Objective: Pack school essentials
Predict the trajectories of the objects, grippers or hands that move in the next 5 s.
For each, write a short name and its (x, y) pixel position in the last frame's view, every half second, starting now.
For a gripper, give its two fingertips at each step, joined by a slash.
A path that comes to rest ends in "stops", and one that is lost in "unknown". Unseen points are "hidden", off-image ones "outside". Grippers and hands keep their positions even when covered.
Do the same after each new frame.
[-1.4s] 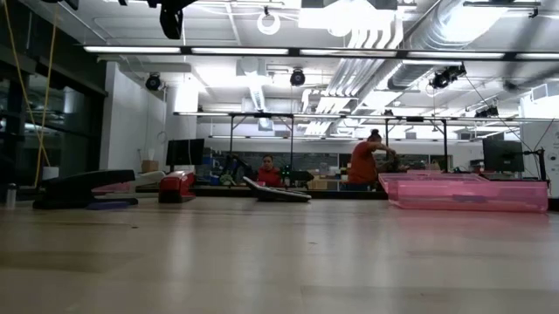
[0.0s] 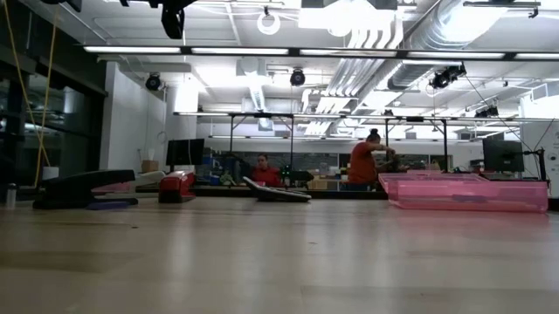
pink plastic pencil case: (464, 193) (464, 193) (464, 193) (464, 193) (464, 193) (464, 193) (466, 193) (471, 193) stops
robot's right gripper: outside outside (357, 74)/(357, 74) (341, 14)/(341, 14) (342, 14)/(342, 14) (424, 156)/(424, 156) (477, 194)/(477, 194) (473, 189)/(476, 189) (434, 157)/(450, 162) (371, 8)/(365, 30) (375, 2)/(368, 17)

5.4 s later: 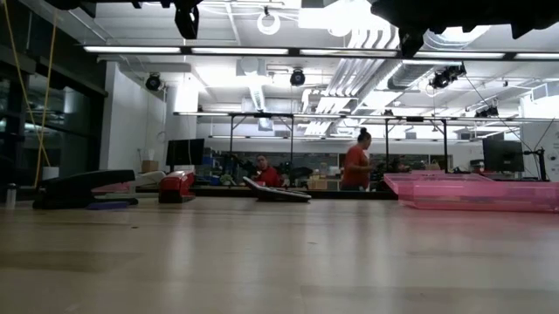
small yellow eraser: hidden hidden hidden hidden hidden hidden (59, 150) (251, 52) (290, 39) (294, 54) (296, 74)
robot's left gripper: outside outside (219, 41)/(178, 20) (144, 190)/(54, 188) (128, 254)/(51, 259) (101, 280)/(54, 285) (136, 171)/(135, 171) (277, 51)/(277, 51) (298, 35)/(298, 35) (291, 54)/(291, 54) (297, 81)/(297, 81)
robot's right gripper: (372, 10)/(371, 11) (371, 11)/(371, 11) (371, 11)/(371, 11) (371, 12)/(371, 12) (371, 14)/(371, 14) (371, 15)/(371, 15) (371, 13)/(371, 13) (371, 11)/(371, 11) (367, 8)/(365, 14) (328, 41)/(329, 62) (300, 56)/(302, 79)

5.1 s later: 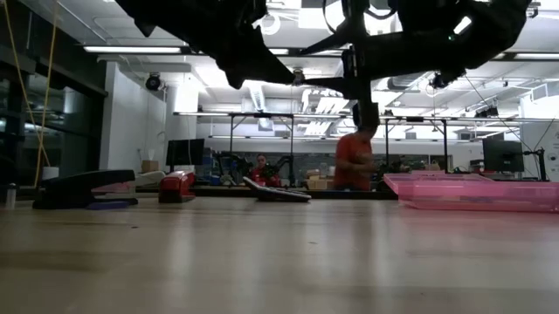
small yellow eraser: (296, 78) (296, 78) (293, 74) hidden (314, 202) (314, 202) (314, 202) (314, 202) (316, 195) (330, 150) (335, 69)
robot's left gripper: (296, 82)/(296, 82) (296, 81)/(296, 81) (297, 81)/(297, 80) (264, 62)/(264, 52) (239, 62)/(240, 49) (251, 24)/(252, 9) (251, 14)/(251, 13) (251, 14)/(251, 14) (251, 14)/(251, 14) (244, 7)/(244, 7) (246, 5)/(246, 5)
robot's right gripper: (296, 57)/(298, 80) (293, 66)/(295, 76) (294, 73)/(294, 73) (297, 67)/(297, 67) (315, 77)/(315, 77) (315, 128)/(316, 132) (317, 187)/(315, 187) (315, 201)/(315, 200) (314, 201)/(314, 201) (323, 150)/(323, 150) (338, 60)/(338, 60)

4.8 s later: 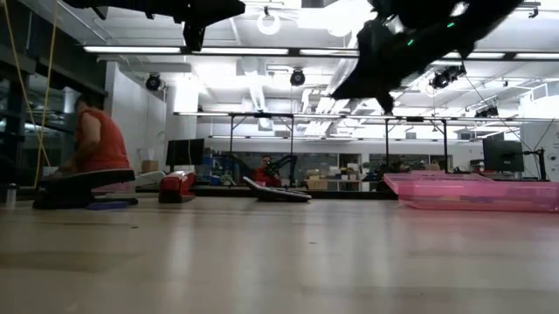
small yellow eraser: (332, 95) (340, 16) hidden (439, 137) (508, 191) (512, 202) (517, 203) stops
robot's left gripper: (246, 9)/(246, 9) (235, 19)/(235, 19) (233, 17)/(233, 17) (234, 18)/(234, 18) (234, 21)/(234, 21) (234, 21)/(234, 21) (231, 15)/(231, 15) (231, 27)/(231, 27) (234, 31)/(234, 28) (162, 131)/(172, 122) (134, 189)/(146, 189)
robot's right gripper: (332, 98)/(332, 98) (346, 14)/(346, 14) (347, 9)/(347, 9) (459, 151)/(459, 151) (503, 187)/(503, 187) (504, 194)/(514, 193) (386, 120)/(397, 129) (348, 27)/(348, 41) (349, 26)/(348, 40) (349, 28)/(349, 42) (350, 34)/(350, 47)

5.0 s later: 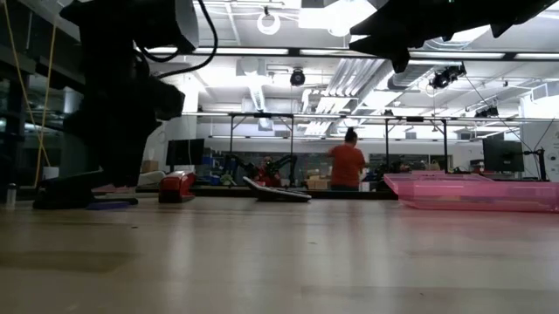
purple eraser: (107, 206) (107, 206) (117, 207) (140, 209) (149, 210) (149, 210) (149, 205) (148, 185) hidden hidden (253, 9)
robot's left gripper: (133, 189)/(145, 189) (129, 192)/(129, 192) (121, 206)/(121, 206) (177, 191)/(177, 191) (181, 166)/(188, 165) (161, 198)/(188, 199) (160, 217)/(180, 219) (181, 167)/(188, 166) (254, 6)/outside outside (258, 20)/(258, 11)
robot's right gripper: (350, 34)/(350, 47) (350, 33)/(350, 47) (350, 33)/(350, 47) (350, 32)/(350, 46) (350, 33)/(350, 47) (350, 33)/(350, 47) (350, 33)/(350, 47) (350, 33)/(350, 47) (350, 21)/(349, 38) (350, 12)/(348, 27) (347, 7)/(343, 21)

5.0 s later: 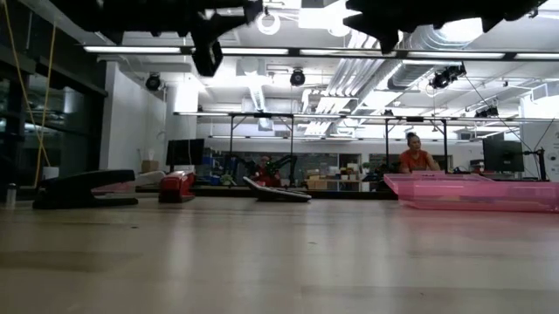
purple eraser: (253, 9) (267, 9) (280, 9) (283, 8) (313, 25) (350, 46) (376, 75) (400, 106) (426, 161) (425, 181) (431, 186)
robot's left gripper: (258, 20)/(258, 11) (292, 34)/(291, 23) (295, 24)/(294, 13) (295, 25)/(294, 13) (294, 31)/(292, 13) outside outside outside outside stops
robot's right gripper: (347, 7)/(343, 21) (320, 16)/(312, 24) (302, 8)/(293, 16) (300, 1)/(296, 5) (304, 4)/(304, 5) (367, 44)/(367, 44) (368, 18)/(368, 18) (371, 39)/(371, 39) (431, 147)/(431, 147) (429, 170)/(429, 170) (427, 170)/(432, 172)

